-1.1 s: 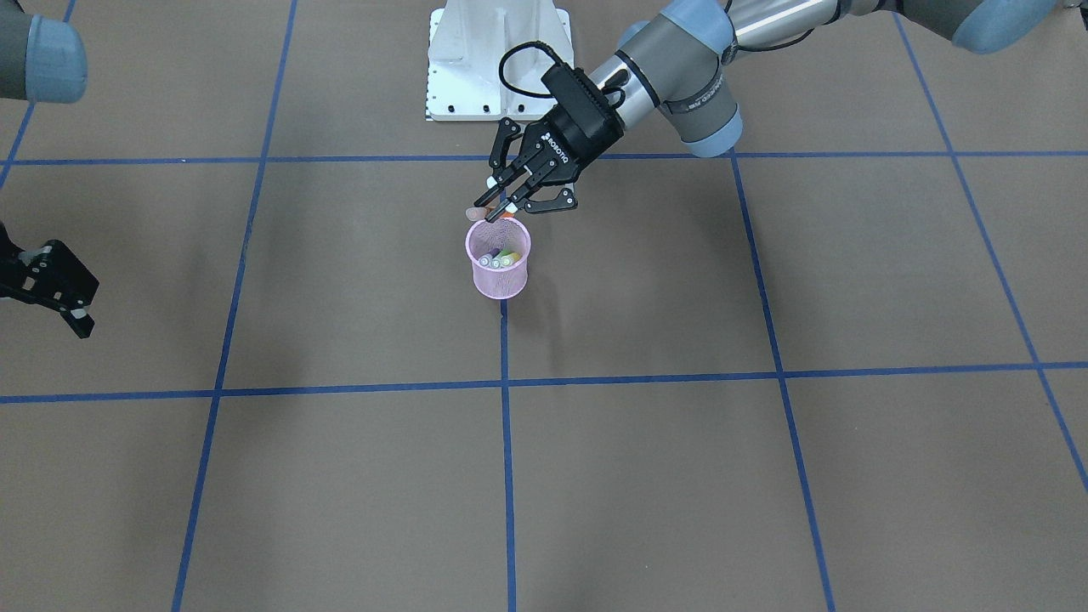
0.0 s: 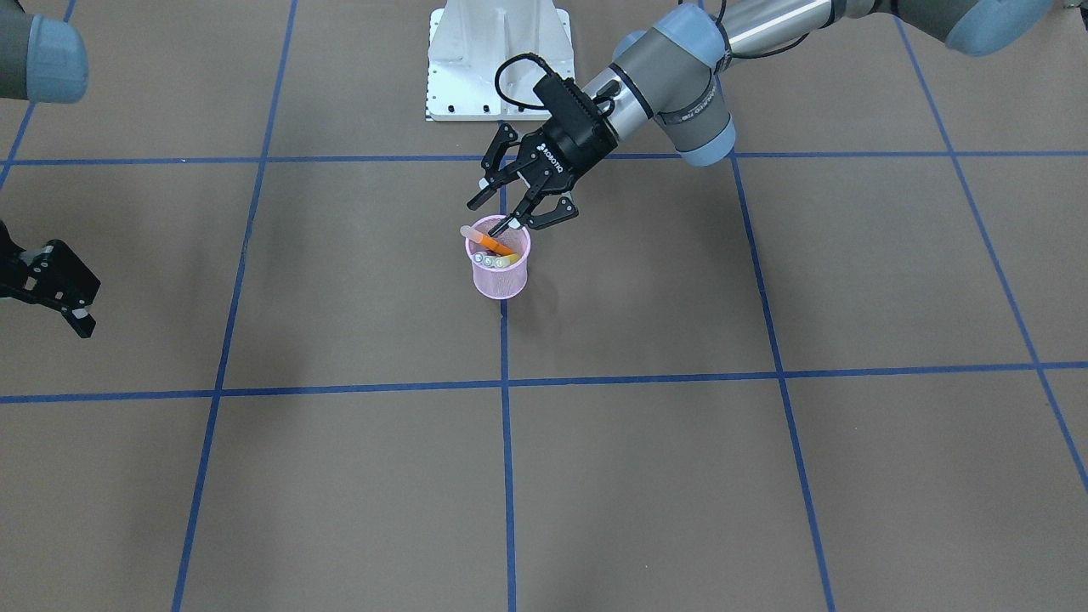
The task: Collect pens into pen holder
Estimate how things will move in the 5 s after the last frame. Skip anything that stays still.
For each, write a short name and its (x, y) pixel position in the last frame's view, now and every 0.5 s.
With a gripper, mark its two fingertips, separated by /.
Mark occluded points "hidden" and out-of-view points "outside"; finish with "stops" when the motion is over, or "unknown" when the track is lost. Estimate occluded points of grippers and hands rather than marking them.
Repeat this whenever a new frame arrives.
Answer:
robot's left gripper: (484, 231)/(471, 213) (504, 243)/(471, 202) (616, 309)/(566, 262) (825, 360)/(763, 317) (1055, 345)/(981, 310) outside outside outside outside stops
robot's right gripper: (88, 333)/outside (76, 333)/outside outside outside outside outside stops

